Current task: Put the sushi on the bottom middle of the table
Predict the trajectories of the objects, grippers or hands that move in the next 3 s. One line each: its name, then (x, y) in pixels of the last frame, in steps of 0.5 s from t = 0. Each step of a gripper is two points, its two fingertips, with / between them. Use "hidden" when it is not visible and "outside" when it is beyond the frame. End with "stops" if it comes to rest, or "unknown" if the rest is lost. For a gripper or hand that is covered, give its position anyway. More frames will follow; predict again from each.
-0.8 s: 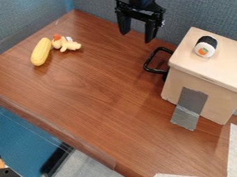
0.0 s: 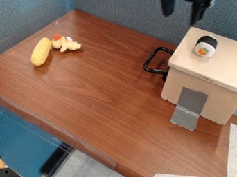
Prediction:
plush sushi roll: (206, 47) (206, 47) (208, 48) (200, 41) (164, 63) (132, 97) (121, 118)
black robot gripper: (166, 16)/(192, 25) (188, 29)/(213, 38) (196, 49)/(215, 59) (190, 45)/(205, 52) (155, 67)/(170, 74) (123, 99)/(137, 107) (114, 119)/(127, 128)

